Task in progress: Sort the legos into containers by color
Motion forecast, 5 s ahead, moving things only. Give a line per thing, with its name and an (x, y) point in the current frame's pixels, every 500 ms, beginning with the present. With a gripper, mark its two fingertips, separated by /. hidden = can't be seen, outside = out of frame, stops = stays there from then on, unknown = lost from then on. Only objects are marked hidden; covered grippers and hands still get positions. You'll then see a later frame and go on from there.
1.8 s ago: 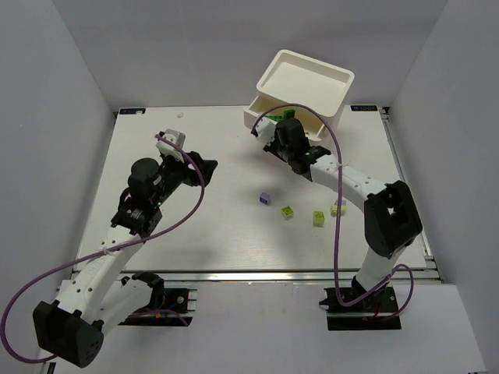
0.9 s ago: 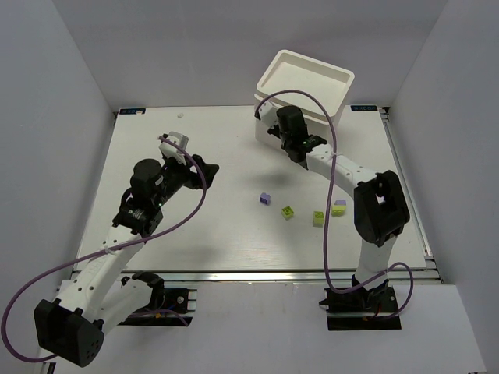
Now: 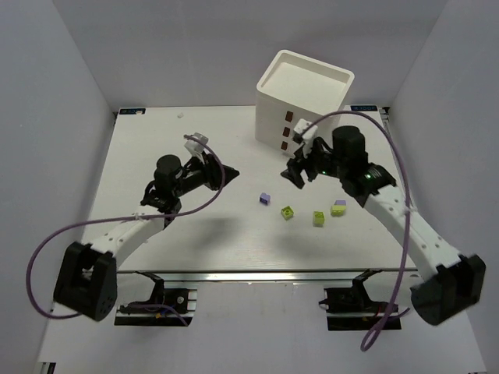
white middle drawer: (294, 129) (294, 129) (294, 129) (294, 128) (295, 127) (295, 127) (295, 127) (295, 127) (294, 128) (292, 131) (287, 137)
robot's left gripper: (235, 170)/(239, 173) (263, 149)/(274, 151) (275, 137)/(287, 141) (282, 130)/(290, 132) (284, 134)/(286, 134) (273, 149)/(273, 149) (279, 125)/(290, 128) (279, 130)/(291, 134) (287, 130)/(287, 130) (281, 139)/(281, 139) (267, 147)/(279, 151)
robot's right gripper: (281, 172)/(293, 155) (304, 168)/(307, 164) (311, 175)/(311, 173) (311, 176)/(311, 174) (311, 177)/(311, 175) (310, 178)/(310, 174) (309, 180)/(310, 174) (309, 180)/(310, 174) (309, 180)/(310, 174) (309, 181)/(310, 175) (308, 184)/(311, 171)

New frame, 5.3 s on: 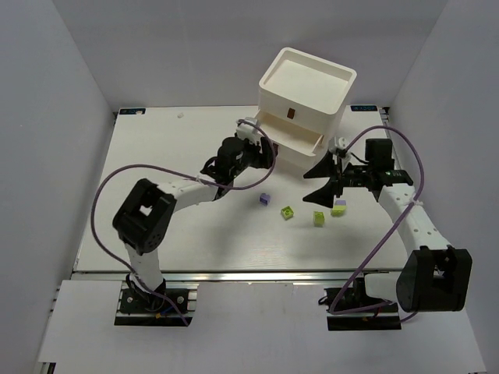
lime square lego brick: (287, 212) (287, 212) (287, 212) (287, 212) hidden hidden (301, 145) stops
robot's left gripper: (261, 147)/(276, 151) (228, 159)/(247, 169) (209, 169)/(230, 182) (207, 168)/(228, 181) (207, 168)/(229, 181) (218, 172)/(237, 189) (258, 195)/(261, 198) (297, 200)/(313, 209) (308, 211)/(329, 216) (303, 217)/(323, 220) (310, 215)/(319, 216)
robot's right gripper: (302, 197)/(303, 176) (288, 221)/(283, 198) (289, 221)/(284, 203) (287, 215)/(285, 207) (285, 144)/(290, 135) (289, 136)/(300, 123) (311, 149)/(311, 149) (328, 173)/(342, 168) (342, 165)/(357, 162) stops

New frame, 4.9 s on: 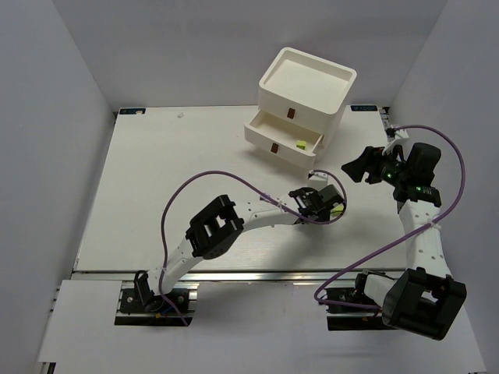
lime wide lego brick: (338, 210) (338, 210) (338, 210) (338, 210) (338, 210) (338, 210) (338, 210) (338, 210) (338, 210) (336, 209) (324, 200)
lavender flat lego brick: (341, 203) (341, 203) (341, 203) (341, 203) (341, 203) (341, 203) (341, 203) (341, 203) (341, 203) (339, 202) (326, 192)
robot's left gripper: (308, 215)/(322, 216) (297, 219)/(306, 222) (289, 139)/(299, 139) (279, 127)/(295, 125) (280, 138)/(280, 138) (213, 168)/(235, 178) stops
robot's right gripper: (343, 165)/(357, 164) (348, 166)/(350, 166) (347, 166)/(347, 166) (345, 169)/(346, 168) (329, 198)/(336, 182) (337, 187)/(345, 180) (335, 183)/(352, 183) (333, 199)/(347, 200) (335, 200)/(346, 201) stops

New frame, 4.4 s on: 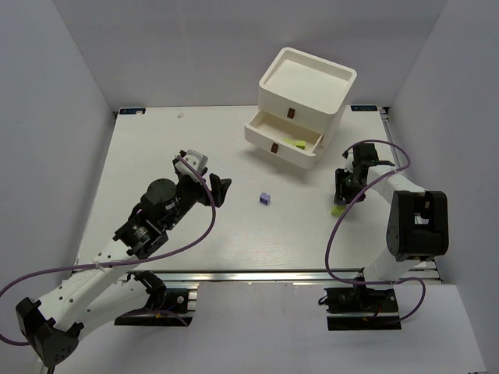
lime wide lego brick: (338, 210) (325, 201) (313, 191) (302, 181) (301, 176) (301, 175) (301, 174) (293, 186) (278, 189) (267, 189) (260, 182)
lavender flat lego brick: (341, 203) (327, 193) (314, 183) (302, 172) (301, 169) (300, 168) (300, 168) (299, 162) (304, 159) (312, 160) (317, 144)
robot's left gripper: (208, 168)/(230, 179) (210, 168)/(232, 180) (255, 192)/(269, 203) (286, 186)/(302, 195) (283, 175)/(304, 180) (289, 174)/(305, 178) (298, 175)/(306, 177) (287, 187)/(295, 189) (269, 185)/(278, 188) (260, 188)/(268, 192) (252, 181)/(261, 187)
robot's right gripper: (335, 202)/(345, 202) (335, 202)/(343, 203) (315, 179)/(320, 175) (301, 170)/(307, 166) (301, 167)/(307, 164) (300, 168)/(307, 165) (301, 166)/(307, 164) (299, 160)/(305, 160) (304, 152)/(311, 152) (311, 170)/(317, 167) (316, 138)/(323, 134)

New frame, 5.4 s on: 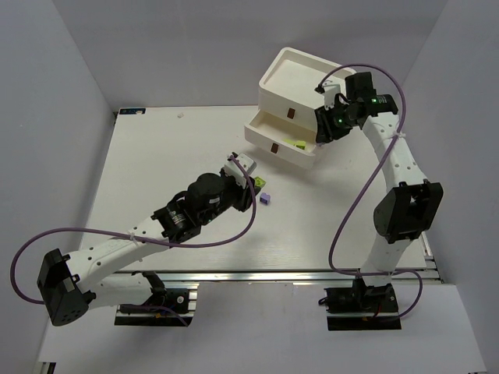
lime wide lego brick: (259, 182) (275, 174) hidden hidden (300, 131) (303, 139) hidden hidden hidden hidden hidden
lavender flat lego brick: (320, 143) (320, 186) (317, 201) (316, 202) (313, 206) (310, 199) stops
robot's left gripper: (251, 181)/(260, 187) (263, 175)/(271, 181) (295, 144)/(303, 147) (302, 131)/(310, 132) (293, 129)/(301, 129) (287, 126)/(302, 127) (264, 140)/(264, 140) (212, 175)/(223, 177) (206, 173)/(221, 178) (211, 175)/(216, 177) (204, 173)/(224, 179)
robot's right gripper: (317, 141)/(324, 137) (317, 185)/(323, 180) (316, 200)/(321, 195) (313, 199)/(319, 194) (313, 199)/(323, 192) (310, 200)/(323, 189) (308, 187)/(308, 187) (296, 147)/(296, 147) (288, 141)/(288, 141) (277, 151)/(277, 151) (290, 148)/(290, 148)

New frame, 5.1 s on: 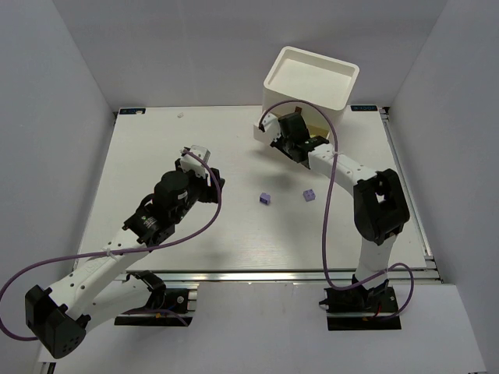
white middle drawer: (292, 132) (298, 127) stops
white bottom drawer: hidden (296, 139) (296, 139) (296, 139) (296, 139) (296, 139) (296, 139) (296, 139) (296, 139) (291, 145) (287, 149)
robot's left gripper: (204, 173)/(224, 179) (205, 175)/(225, 181) (219, 181)/(231, 187) (241, 188)/(252, 195) (273, 163)/(286, 168) (274, 155)/(290, 161) (281, 148)/(297, 154) (284, 142)/(296, 146) (290, 145)/(290, 145) (281, 155)/(281, 155) (266, 160)/(283, 165)
robot's right gripper: (292, 146)/(292, 146) (294, 134)/(294, 134) (299, 129)/(299, 129) (280, 167)/(295, 152) (307, 160)/(307, 160) (314, 160)/(319, 157) (318, 159)/(324, 155) (320, 158)/(326, 155) (321, 159)/(326, 156) (320, 160)/(325, 157) (312, 172)/(324, 164)

